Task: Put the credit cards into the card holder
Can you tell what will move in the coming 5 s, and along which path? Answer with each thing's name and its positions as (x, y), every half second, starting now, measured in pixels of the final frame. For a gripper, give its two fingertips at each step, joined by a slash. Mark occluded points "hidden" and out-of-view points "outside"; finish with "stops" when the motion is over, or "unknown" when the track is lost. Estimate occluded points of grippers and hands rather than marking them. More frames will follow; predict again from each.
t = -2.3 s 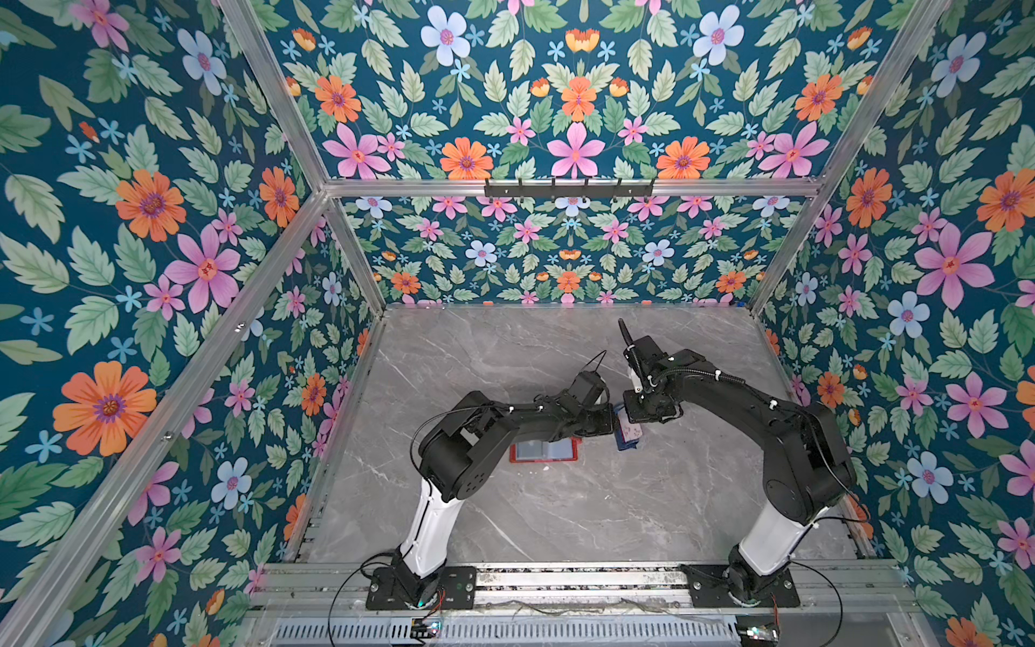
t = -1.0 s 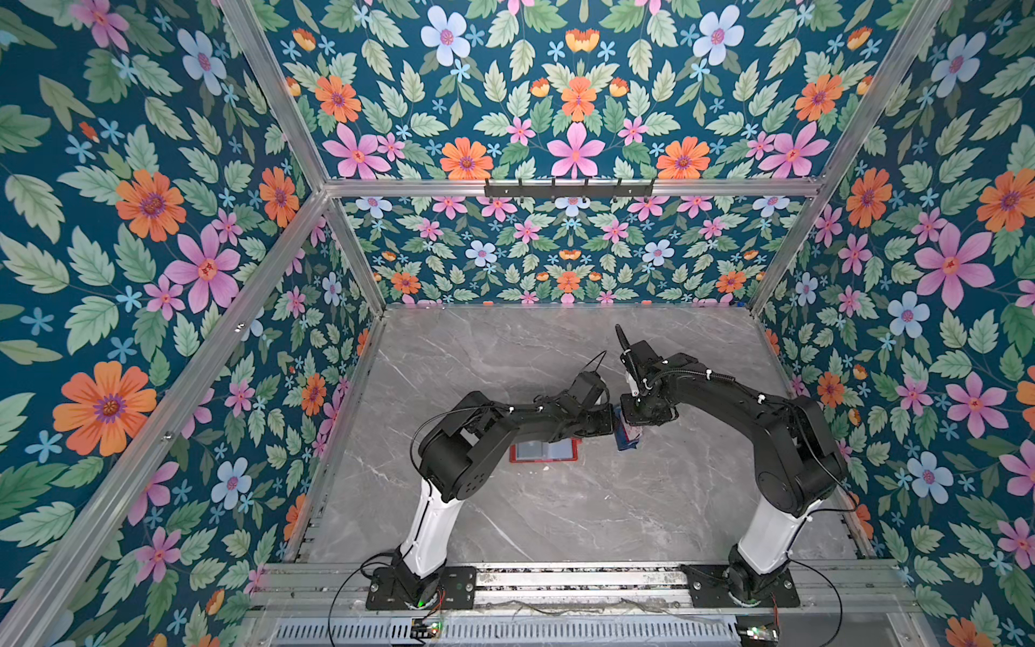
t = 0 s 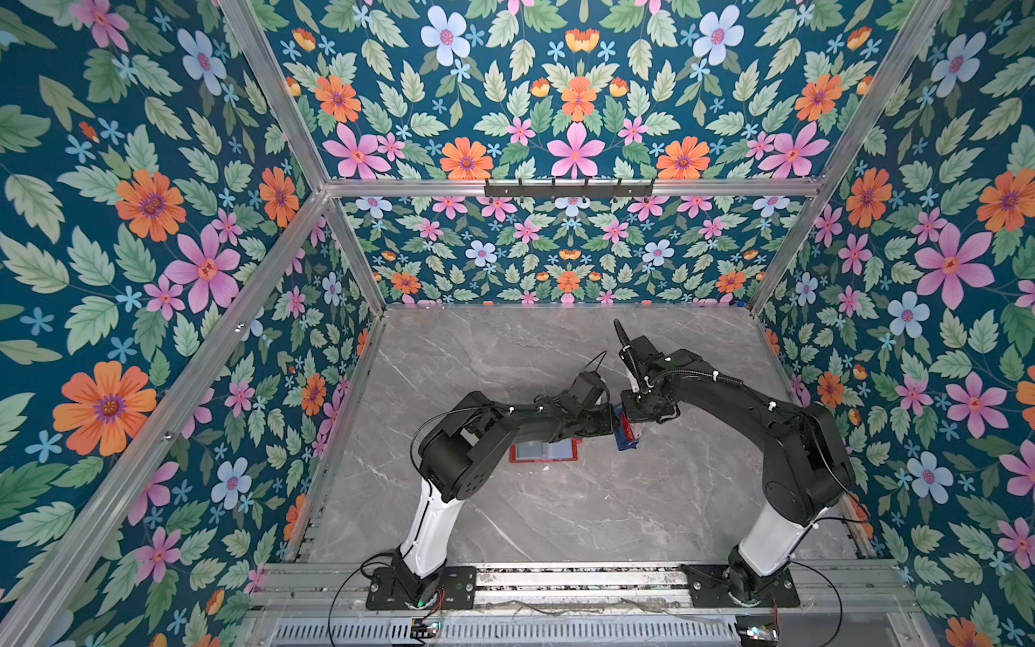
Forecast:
pale pink card: (634, 424) (634, 421) (631, 418) (614, 418) (585, 426) (566, 433) (558, 436) (555, 437) (552, 438) stops
robot's left gripper: (612, 425)/(617, 424) (612, 425)/(618, 424) (612, 422)/(624, 420) (573, 411)/(586, 411) (509, 428)/(517, 426) (510, 438)/(512, 437) stops
robot's right gripper: (635, 417)/(638, 417) (636, 419)/(637, 419) (634, 416)/(634, 416) (619, 417)/(619, 417) (583, 428)/(583, 428) (567, 436)/(567, 436) (558, 439)/(558, 439) (556, 439)/(556, 439) (553, 439)/(553, 439) stops

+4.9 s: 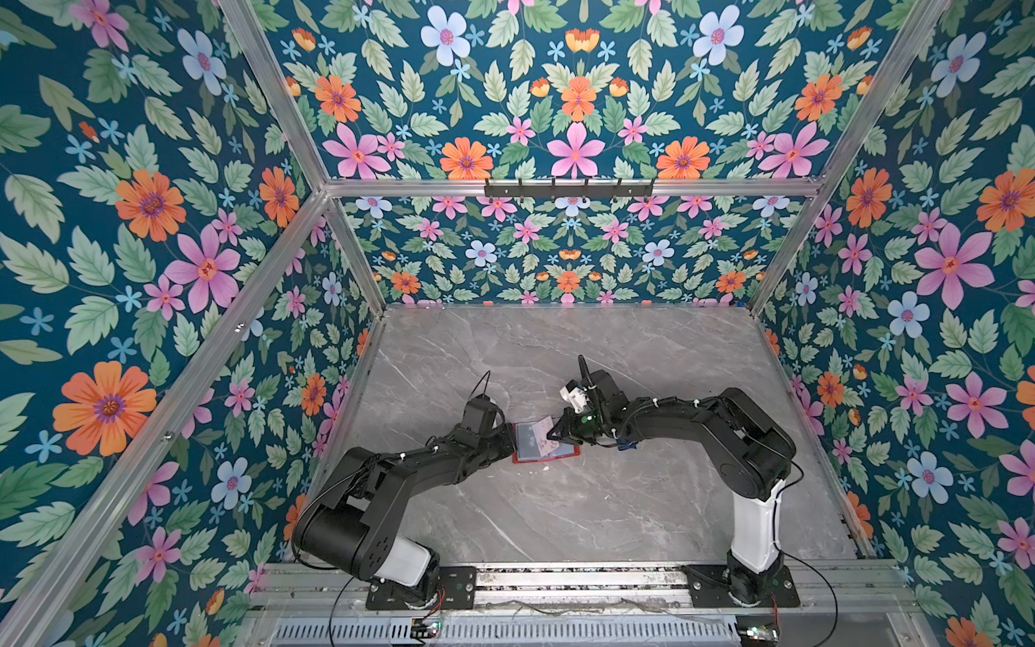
robot's right gripper: (548, 437)/(548, 437) (546, 437)/(551, 439) (545, 435)/(562, 436) (562, 436)/(564, 436) (561, 440)/(562, 440) (552, 442)/(556, 442) (560, 437)/(561, 437) (552, 439)/(554, 439) (546, 441)/(554, 439) (547, 444)/(558, 441) (558, 444)/(569, 442)

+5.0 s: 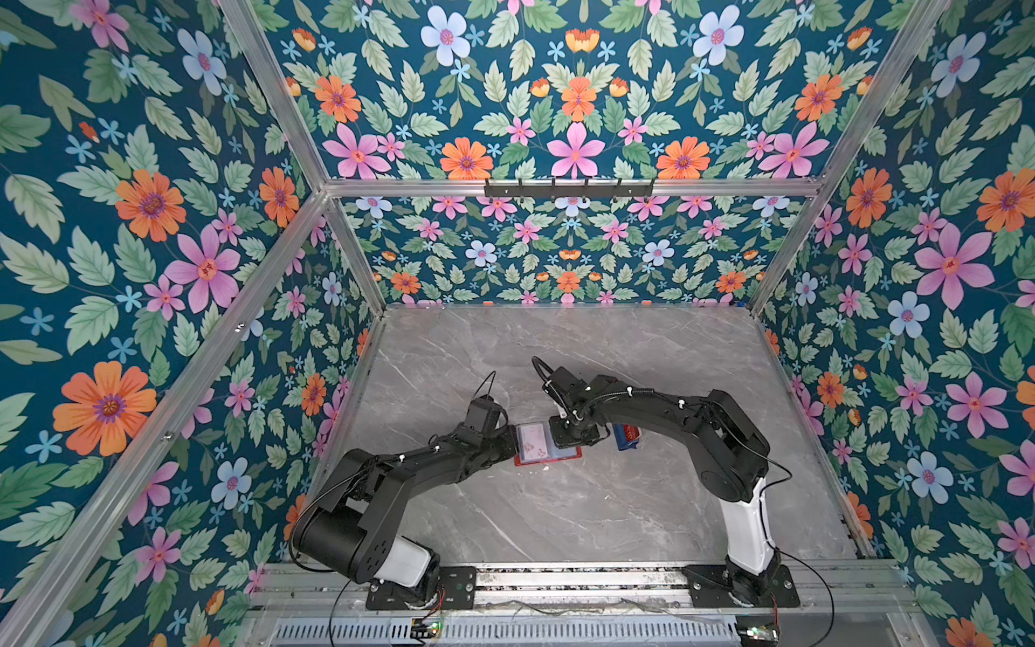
robot's left gripper: (515, 445)/(515, 445) (515, 445)/(515, 445) (514, 445)/(515, 445) (511, 437)/(521, 435) (542, 438)/(553, 437) (546, 438)/(556, 436) (552, 439)/(555, 439) (551, 437)/(551, 437) (547, 438)/(550, 437) (520, 425)/(531, 423) (522, 442)/(529, 441)
robot's right gripper: (558, 444)/(569, 442) (550, 445)/(562, 442) (548, 446)/(563, 443) (569, 447)/(580, 447) (566, 447)/(576, 447) (566, 447)/(575, 446) (567, 447)/(576, 446) (574, 441)/(580, 441) (559, 443)/(569, 442) (540, 443)/(548, 442) (538, 446)/(539, 446)

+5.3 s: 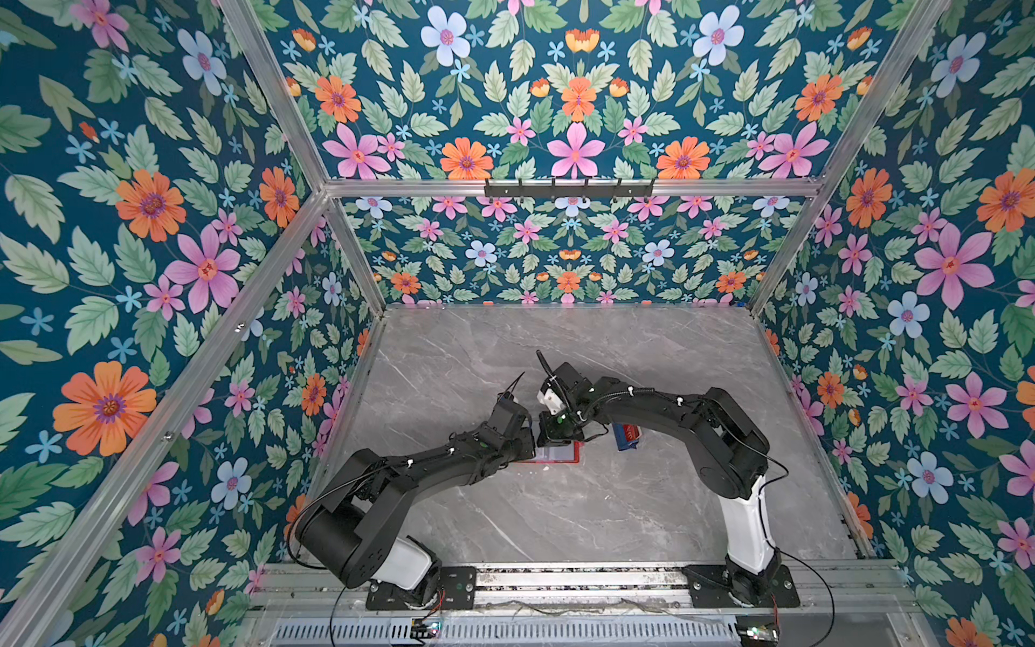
robot's left gripper: (523, 443)/(530, 442) (551, 422)/(560, 422) (589, 419)/(603, 420) (606, 421)/(618, 421) (611, 425)/(619, 424) stops
robot's right gripper: (538, 444)/(540, 444) (576, 426)/(582, 426) (622, 419)/(638, 418) (630, 423)/(646, 422) (627, 423)/(641, 423) (629, 423)/(641, 423) (631, 423)/(641, 422) stops

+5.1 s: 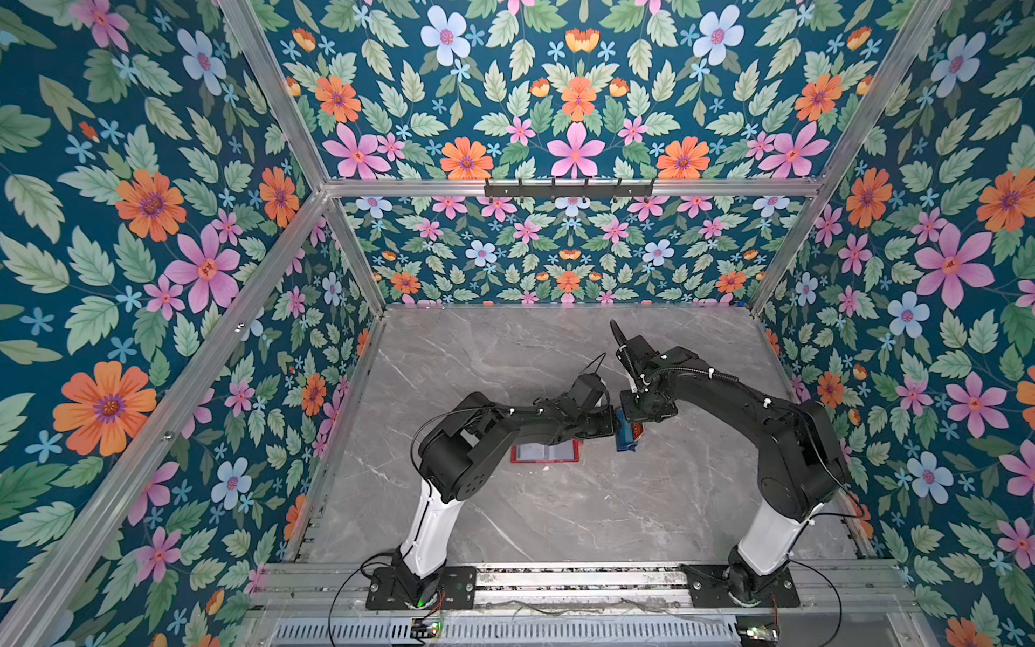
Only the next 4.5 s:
red card: (636, 424) (637, 423) (637, 417) (619, 416) (587, 427) (568, 435) (561, 439) (558, 440) stops
robot's left gripper: (614, 426)/(619, 425) (613, 429)/(622, 428) (611, 423)/(624, 421) (564, 407)/(578, 407) (508, 424)/(517, 422) (515, 439)/(515, 439) stops
robot's right gripper: (635, 418)/(639, 418) (637, 418)/(637, 418) (637, 413)/(637, 413) (619, 414)/(619, 414) (584, 424)/(584, 424) (566, 436)/(566, 436) (560, 437)/(560, 437) stops

